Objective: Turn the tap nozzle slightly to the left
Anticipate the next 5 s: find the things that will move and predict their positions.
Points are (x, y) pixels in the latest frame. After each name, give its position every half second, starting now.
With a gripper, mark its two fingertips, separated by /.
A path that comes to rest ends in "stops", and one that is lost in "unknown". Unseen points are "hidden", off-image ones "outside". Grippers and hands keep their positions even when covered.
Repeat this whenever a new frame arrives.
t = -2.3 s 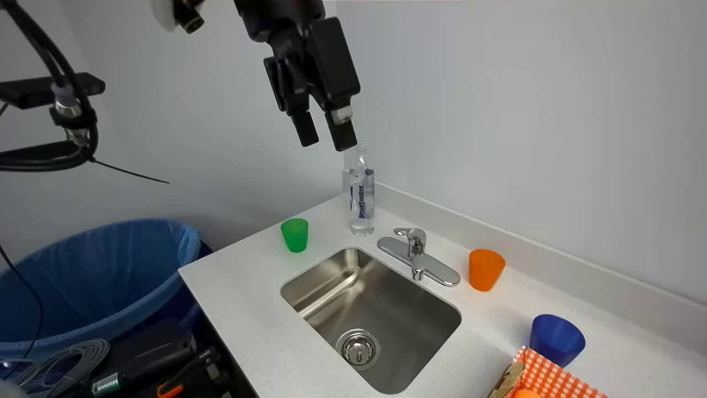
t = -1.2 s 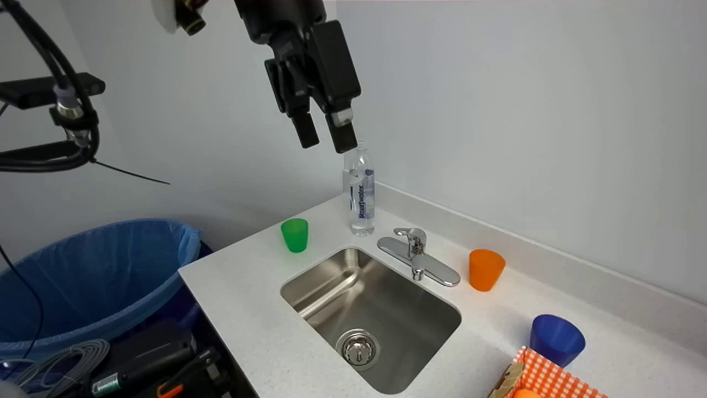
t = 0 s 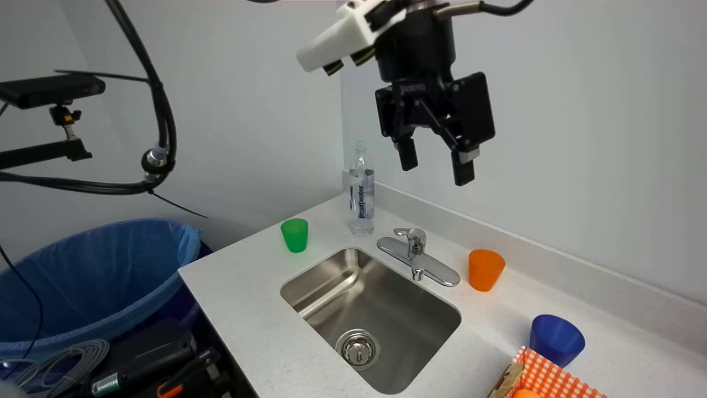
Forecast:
gripper: (465, 181)/(415, 169) (447, 195)/(401, 185) (446, 200)/(401, 189) (446, 218)/(406, 205) (478, 228)/(436, 214) (515, 239)/(469, 225) (532, 247)/(481, 233) (532, 247)/(481, 233) (522, 254)/(472, 239) (485, 248)/(442, 235) (433, 231)/(400, 223)

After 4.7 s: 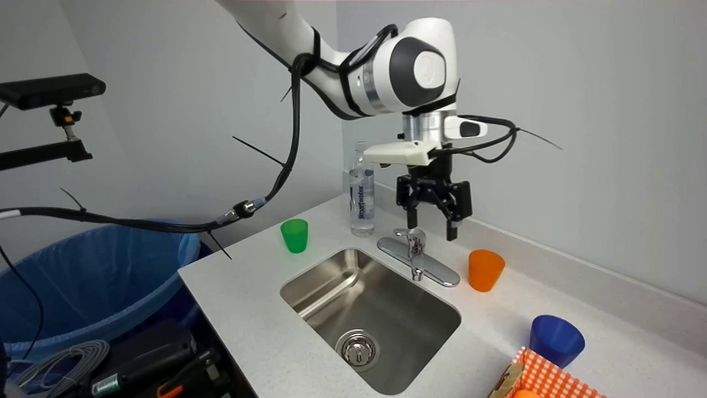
gripper: (453, 239)/(417, 229) (434, 231)/(401, 224) (434, 232)/(402, 225) (435, 233)/(403, 225) (444, 230)/(411, 224) (440, 232)/(408, 225) (437, 234)/(407, 226) (437, 234)/(407, 226) (437, 234)/(407, 226) (438, 236)/(408, 228) (458, 248)/(427, 238)

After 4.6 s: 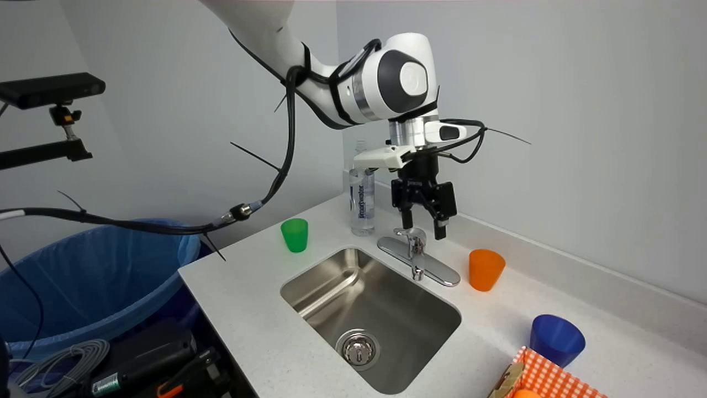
chrome tap nozzle: (416, 263) (416, 263) (416, 263) (416, 263) (416, 263) (416, 263) (411, 261) (397, 255) (390, 249) (385, 245) (383, 242)
gripper: (440, 238)/(410, 229) (460, 254)/(429, 243) (453, 276)/(424, 264) (487, 275)/(456, 260) (501, 284)/(471, 270) (474, 281)/(464, 277) (422, 267)/(422, 267) (402, 262)/(401, 262) (387, 255)/(387, 255) (380, 251)/(380, 251) (369, 248)/(369, 248)

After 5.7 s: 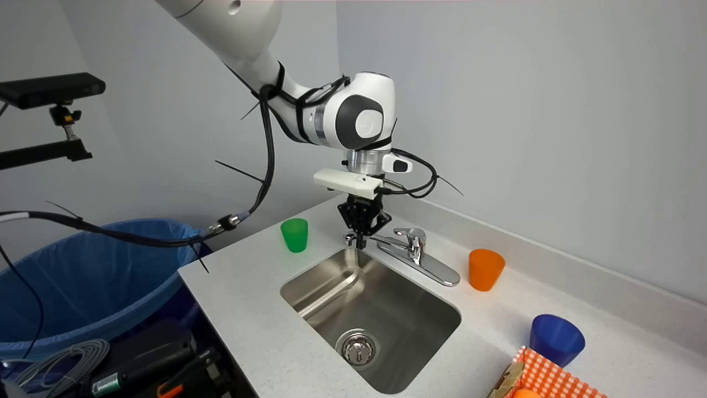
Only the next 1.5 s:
gripper: (362, 248)/(362, 248) (360, 245)/(360, 245) (369, 236)/(368, 236) (390, 214)/(389, 214)

